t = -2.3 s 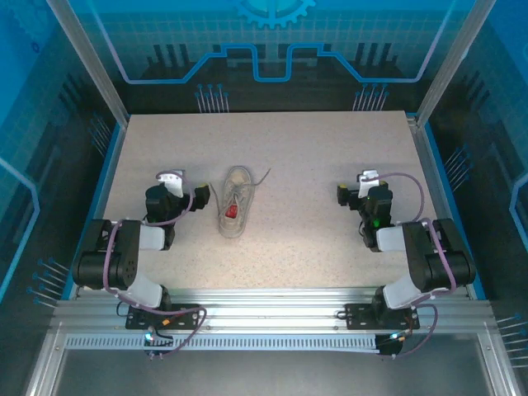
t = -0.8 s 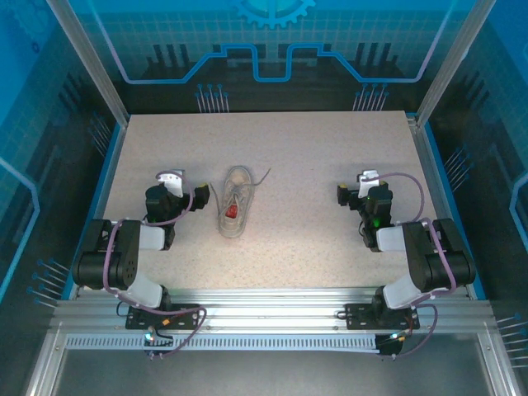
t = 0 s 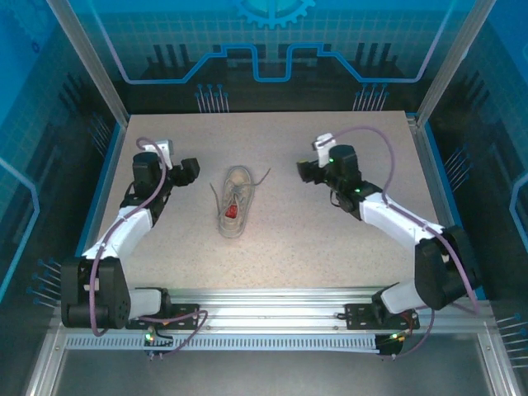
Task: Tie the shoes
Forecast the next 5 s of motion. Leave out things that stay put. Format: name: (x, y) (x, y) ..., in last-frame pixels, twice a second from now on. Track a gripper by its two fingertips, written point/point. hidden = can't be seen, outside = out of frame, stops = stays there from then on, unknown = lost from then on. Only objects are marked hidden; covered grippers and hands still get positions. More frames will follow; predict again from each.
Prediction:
beige lace-up shoe: (236, 201) (236, 201) (258, 205) (266, 206) stops
robot's left gripper: (173, 164)/(193, 161) (212, 198)/(217, 196) (250, 209)/(254, 208) (216, 199)/(225, 195) (226, 212)/(235, 208) (228, 218)/(238, 214) (232, 215)/(232, 215) (232, 212)/(232, 212) (232, 211)/(232, 211) (235, 199)/(235, 199) (245, 189)/(245, 189)
robot's right gripper: (304, 161)/(328, 153) (262, 203)/(277, 198) (281, 220)/(294, 218) (288, 188)/(307, 189) (280, 178)/(293, 180) (276, 178)/(292, 179) (280, 183)/(296, 184) (277, 169)/(291, 170) (282, 180)/(292, 180) (300, 192)/(300, 192) (278, 168)/(284, 168)

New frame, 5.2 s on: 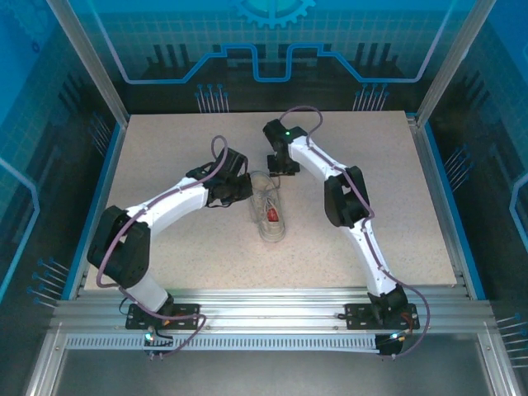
robot's left gripper: (246, 191)/(246, 191) (248, 193)/(248, 193) (255, 177)/(255, 177) (240, 167)/(240, 167) (268, 184)/(268, 184) (277, 193)/(277, 193) (267, 188)/(275, 192) (248, 178)/(259, 184) (255, 181)/(266, 188) (265, 179)/(265, 179) (262, 178)/(262, 178)
robot's right gripper: (276, 175)/(285, 175) (287, 181)/(287, 181) (302, 169)/(302, 169) (303, 149)/(303, 149) (276, 145)/(276, 145) (274, 153)/(274, 153) (278, 164)/(278, 164) (273, 164)/(273, 164) (265, 171)/(265, 171) (264, 173)/(275, 166) (284, 186)/(296, 190)

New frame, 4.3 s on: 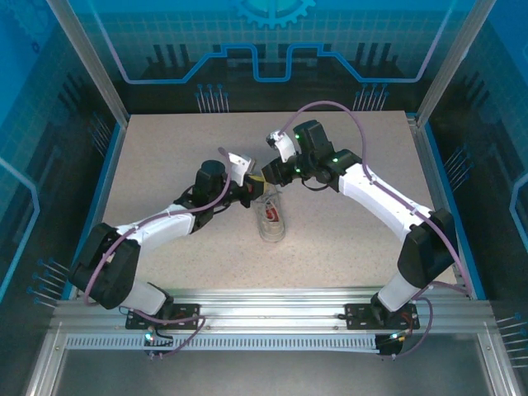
robot's left gripper: (266, 182)/(266, 182) (262, 178)/(262, 178) (262, 180)/(262, 180) (262, 181)/(262, 181) (262, 183)/(262, 183) (265, 181)/(265, 181) (266, 174)/(266, 174) (265, 178)/(265, 178) (253, 179)/(253, 179) (261, 166)/(261, 166) (254, 186)/(255, 186)
robot's right gripper: (263, 173)/(267, 170) (287, 173)/(299, 173) (275, 187)/(286, 192) (271, 195)/(280, 199) (274, 200)/(274, 200) (281, 181)/(281, 181) (268, 169)/(268, 169) (270, 159)/(270, 159) (261, 179)/(261, 179) (251, 196)/(251, 196) (242, 187)/(242, 187)

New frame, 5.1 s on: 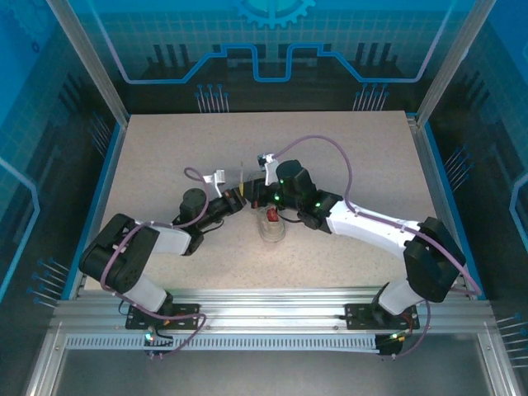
robot's left gripper: (251, 190)/(252, 189) (215, 193)/(225, 189) (211, 204)/(223, 203) (238, 213)/(250, 219) (245, 202)/(245, 202) (242, 194)/(242, 194) (248, 205)/(248, 205) (248, 201)/(248, 201) (252, 200)/(252, 200) (266, 191)/(266, 191) (264, 194)/(269, 201)
robot's right gripper: (242, 186)/(242, 186) (226, 202)/(226, 202) (228, 203)/(228, 203) (234, 196)/(234, 196) (237, 192)/(238, 192) (253, 183)/(262, 178) (261, 210)/(265, 201) (264, 207)/(266, 202) (269, 197)/(269, 197) (274, 196)/(274, 196) (276, 196)/(276, 196)

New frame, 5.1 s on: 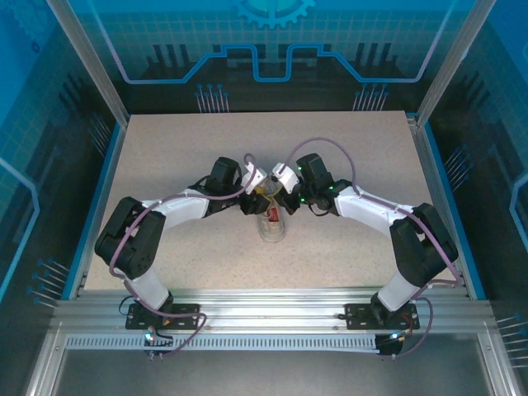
robot's left gripper: (263, 193)/(270, 202) (248, 182)/(261, 194) (250, 178)/(260, 194) (259, 184)/(267, 199) (250, 176)/(261, 190) (244, 185)/(257, 192) (244, 189)/(257, 194) (253, 192)/(255, 194) (258, 196)/(258, 196) (265, 203)/(265, 203) (268, 202)/(268, 202)
robot's right gripper: (275, 196)/(275, 196) (276, 196)/(276, 196) (276, 194)/(276, 194) (271, 190)/(271, 190) (268, 188)/(268, 188) (268, 188)/(268, 188) (267, 188)/(267, 188) (266, 188)/(266, 188) (267, 188)/(267, 188) (272, 188)/(274, 187) (286, 199)/(291, 191)

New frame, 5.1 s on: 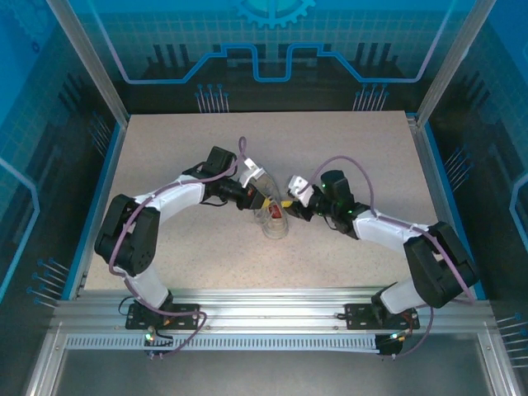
robot's left gripper: (268, 203)/(268, 203) (269, 202)/(269, 202) (268, 201)/(268, 201) (259, 193)/(264, 199) (255, 203)/(261, 211) (256, 204)/(263, 212) (254, 212)/(261, 221) (263, 210)/(268, 218) (263, 214)/(263, 214) (263, 215)/(263, 215) (268, 205)/(269, 207)
robot's right gripper: (283, 202)/(288, 193) (272, 204)/(274, 197) (273, 199)/(273, 199) (278, 198)/(278, 198) (289, 195)/(289, 195) (295, 193)/(295, 193) (298, 191)/(298, 191) (299, 191)/(299, 191) (300, 188)/(300, 188) (303, 184)/(303, 184) (313, 175)/(313, 175)

